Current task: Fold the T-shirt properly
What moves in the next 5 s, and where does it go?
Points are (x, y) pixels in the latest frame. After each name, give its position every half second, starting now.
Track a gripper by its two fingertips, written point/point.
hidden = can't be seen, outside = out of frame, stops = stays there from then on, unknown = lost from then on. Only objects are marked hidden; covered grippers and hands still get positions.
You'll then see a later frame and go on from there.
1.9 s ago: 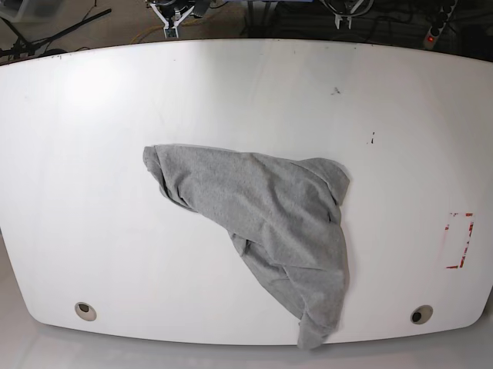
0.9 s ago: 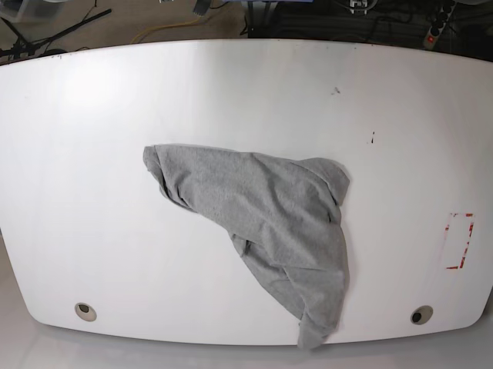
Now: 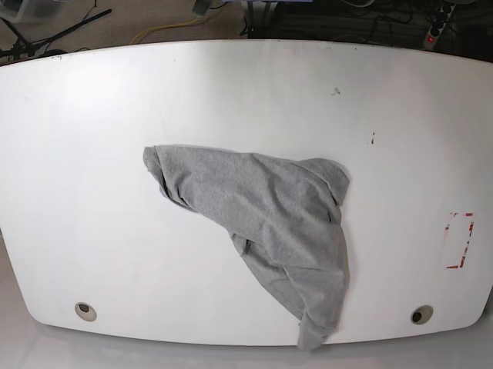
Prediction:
grey T-shirt: (271, 223) (271, 223) (271, 223) (271, 223) (271, 223) (271, 223) (270, 223) (252, 200) (238, 183) (234, 181) (233, 181)
robot's left gripper: (402, 1)/outside (429, 39)/(401, 39) (425, 88)/(396, 88) (454, 123)/(421, 126) (465, 130)/(433, 136) (465, 130)/(433, 135) (450, 145)/(416, 148) (427, 175)/(392, 177) (386, 199)/(353, 200) (324, 217)/(295, 220) (281, 213)/(274, 214)
robot's right gripper: outside (173, 12)/(158, 15) (178, 67)/(162, 70) (189, 108)/(157, 112) (171, 163)/(139, 164) (172, 166)/(143, 168) (162, 165)/(159, 166) (152, 125)/(150, 126) (126, 102)/(123, 103) stops

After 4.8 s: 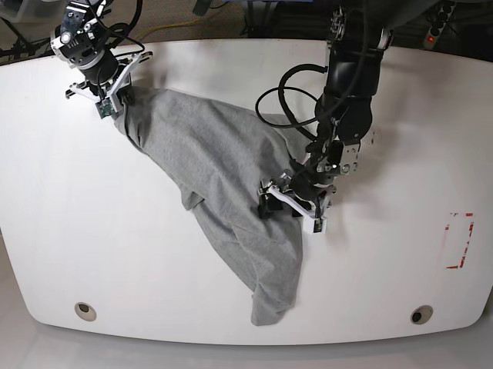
grey T-shirt: (233, 181) (240, 183) (264, 193) (260, 240) (282, 281) (288, 244) (288, 179) (284, 162) (284, 156) (291, 153) (293, 152)
robot's left gripper: (295, 218)/(268, 220) (287, 209)/(285, 210) (335, 230)/(333, 229) (374, 286)/(372, 285) (420, 345)/(418, 345) (387, 260)/(386, 259) (370, 160)/(369, 160) (373, 129)/(371, 128) (401, 136)/(366, 123) (436, 158)/(401, 152) (449, 170)/(415, 165)
robot's right gripper: (128, 103)/(126, 104) (129, 116)/(127, 117) (120, 192)/(117, 193) (115, 276)/(113, 277) (114, 343)/(111, 344) (134, 256)/(132, 258) (137, 162)/(135, 163) (140, 129)/(137, 129) (133, 120)/(106, 125) (141, 156)/(104, 161) (178, 178)/(144, 186)

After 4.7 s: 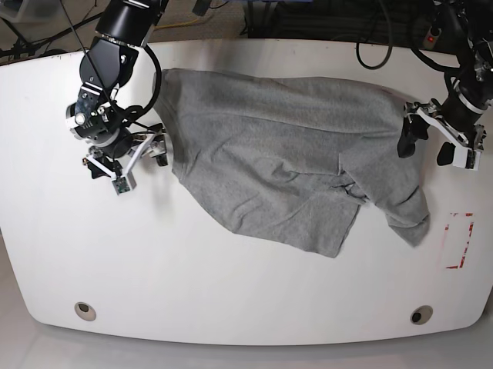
grey T-shirt: (293, 152) (293, 152) (293, 152) (293, 149) (291, 145) (290, 141) (291, 135) (291, 123) stops
robot's left gripper: (439, 167)/(405, 161) (464, 181)/(428, 177) (484, 199)/(448, 198) (488, 216)/(456, 221) (455, 221)/(426, 229) (422, 216)/(395, 226) (416, 183)/(411, 184) (455, 169)/(417, 172) (480, 187)/(446, 196) (452, 189)/(421, 197) (443, 190)/(438, 191)
robot's right gripper: (161, 168)/(124, 177) (186, 183)/(153, 191) (224, 183)/(194, 194) (214, 186)/(213, 186) (202, 174)/(201, 174) (200, 170)/(199, 170) stops

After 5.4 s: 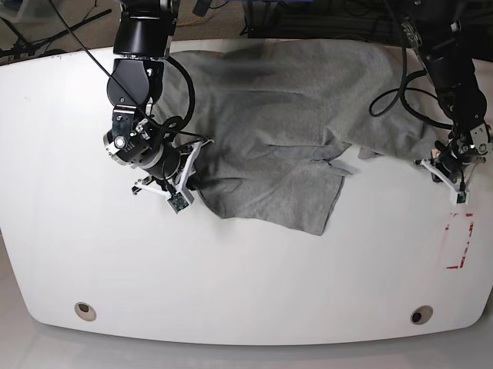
grey T-shirt: (287, 123) (272, 151) (278, 234) (306, 294) (299, 276) (265, 220) (258, 185) (258, 160) (260, 151) stops
robot's left gripper: (439, 184)/(438, 184) (459, 220)/(458, 220) (491, 277)/(489, 277) outside outside outside (486, 155)/(485, 155) (476, 116)/(474, 116) (491, 120)/(461, 120) (486, 166)/(454, 166) (469, 173)/(435, 170)
robot's right gripper: (196, 186)/(195, 187) (160, 233)/(159, 233) (113, 318)/(112, 318) outside (55, 332)/(53, 332) (71, 228)/(70, 228) (93, 150)/(92, 150) (112, 97)/(104, 98) (121, 92)/(89, 94) (105, 148)/(74, 146) (108, 189)/(81, 184)

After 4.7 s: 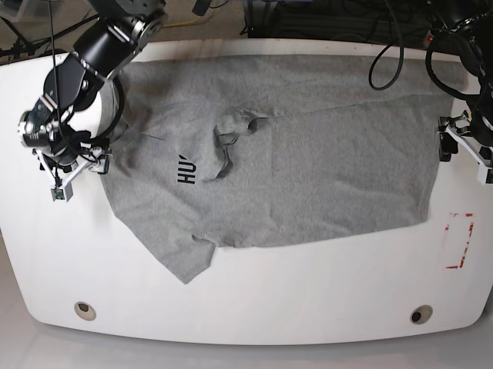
robot's left gripper: (478, 170)/(445, 167) (468, 175)/(435, 174) (469, 176)/(436, 175) (460, 169)/(429, 169) (456, 166)/(424, 166) (454, 162)/(423, 161) (454, 161)/(423, 161) (454, 161)/(423, 160) (449, 162)/(418, 160) (445, 153)/(413, 148) (428, 131)/(396, 115)
robot's right gripper: (102, 174)/(73, 170) (118, 190)/(93, 183) (106, 182)/(79, 177) (142, 149)/(110, 158) (190, 147)/(161, 161) (194, 146)/(175, 154) (190, 147)/(184, 150) (178, 154)/(178, 154) (151, 169)/(151, 170) (154, 160)/(133, 168) (117, 119)/(92, 123)

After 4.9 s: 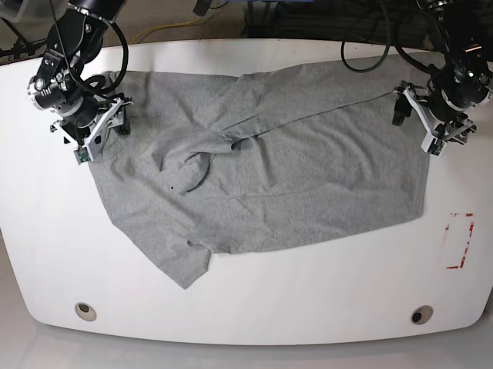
robot's left gripper: (429, 141)/(397, 126) (448, 102)/(416, 91) (440, 92)/(408, 81) (453, 89)/(421, 80) (460, 84)/(430, 77) (442, 83)/(436, 82) (445, 94)/(444, 93) (450, 109)/(449, 108) (453, 139)/(452, 138) (448, 153)/(447, 153) (433, 152)/(432, 152)
robot's right gripper: (123, 131)/(99, 136) (118, 86)/(94, 88) (112, 86)/(88, 88) (116, 87)/(92, 88) (117, 87)/(93, 88) (117, 87)/(93, 88) (116, 86)/(92, 87) (121, 86)/(97, 87) stops

